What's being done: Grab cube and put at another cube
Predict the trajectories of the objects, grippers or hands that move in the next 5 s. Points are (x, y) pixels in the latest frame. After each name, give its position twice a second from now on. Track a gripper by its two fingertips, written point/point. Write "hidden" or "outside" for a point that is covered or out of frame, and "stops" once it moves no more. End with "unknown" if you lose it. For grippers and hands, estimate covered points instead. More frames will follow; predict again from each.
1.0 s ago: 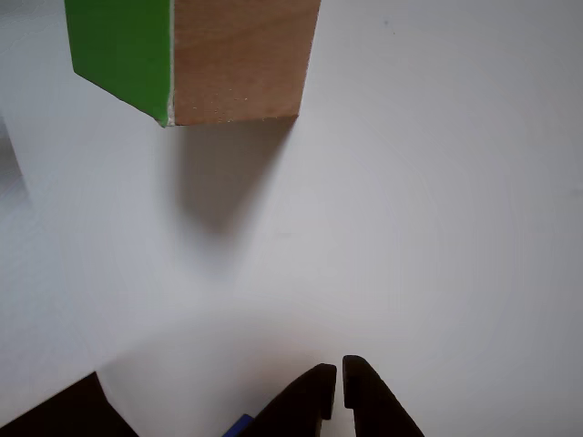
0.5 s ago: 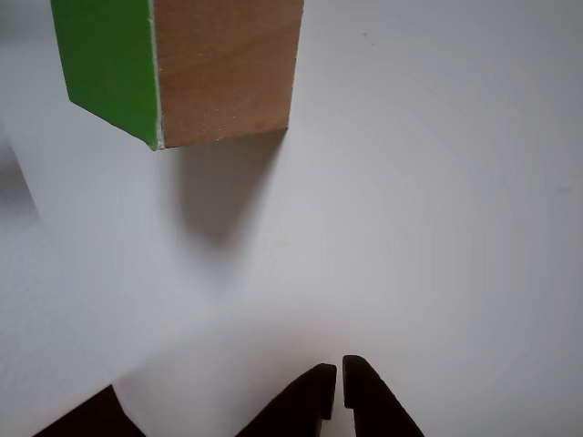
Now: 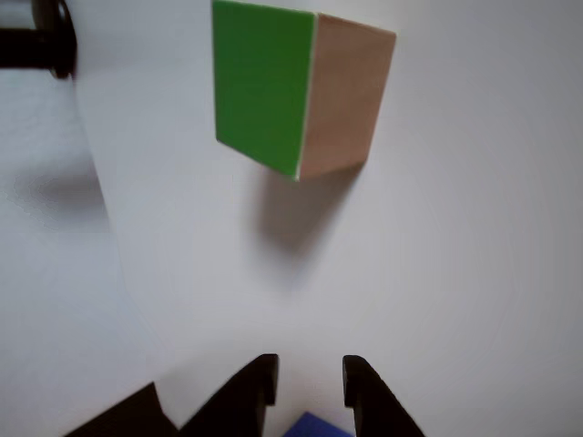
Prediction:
green-topped wooden cube: (300, 92) (250, 156) (228, 241) (236, 326) (236, 349) (242, 350) stops
black robot gripper: (274, 355)/(347, 356) (109, 362)/(349, 351) (76, 368)/(350, 350) (64, 373)/(349, 351) (95, 367)/(349, 351) (126, 361)/(349, 351) (136, 360)/(349, 351) stops

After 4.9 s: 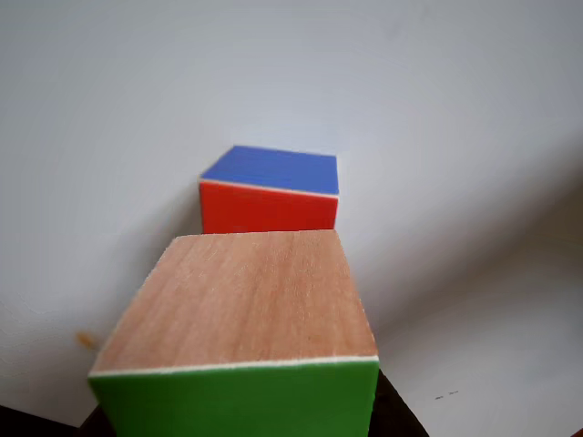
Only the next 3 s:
green-topped wooden cube: (246, 350) (246, 350) (245, 350) (228, 335) (261, 268) (305, 210) hidden
black robot gripper: (136, 360)/(349, 351) (136, 360)/(349, 351) (133, 360)/(348, 351) (91, 367)/(349, 350) (69, 370)/(348, 350) (116, 362)/(348, 351) (196, 350)/(347, 352)

